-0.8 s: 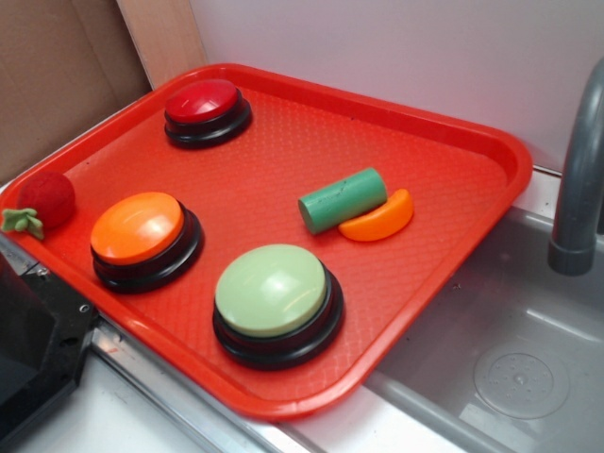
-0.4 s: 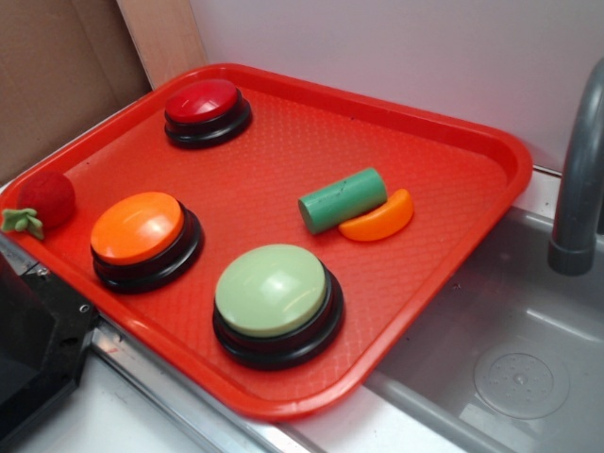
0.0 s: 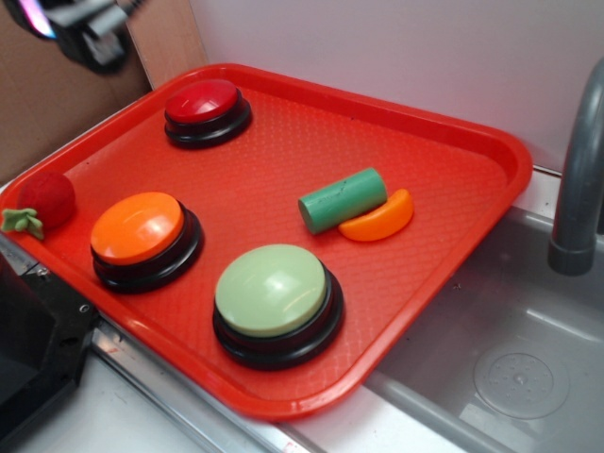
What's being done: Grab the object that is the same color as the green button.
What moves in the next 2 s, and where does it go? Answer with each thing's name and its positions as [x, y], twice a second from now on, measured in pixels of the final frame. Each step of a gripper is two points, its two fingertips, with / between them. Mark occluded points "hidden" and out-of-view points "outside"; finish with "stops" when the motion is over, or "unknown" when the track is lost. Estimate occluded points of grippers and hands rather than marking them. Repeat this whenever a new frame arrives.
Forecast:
green cylinder: [343, 200] [343, 200] [343, 200] [341, 193] [316, 177]
orange toy fruit slice: [380, 219] [380, 219] [382, 218] [392, 216] [394, 215]
robot's right gripper: [66, 49]/[111, 71] [221, 139]/[265, 169] [297, 191]/[337, 225] [325, 212]/[359, 247] [301, 201]/[332, 227]

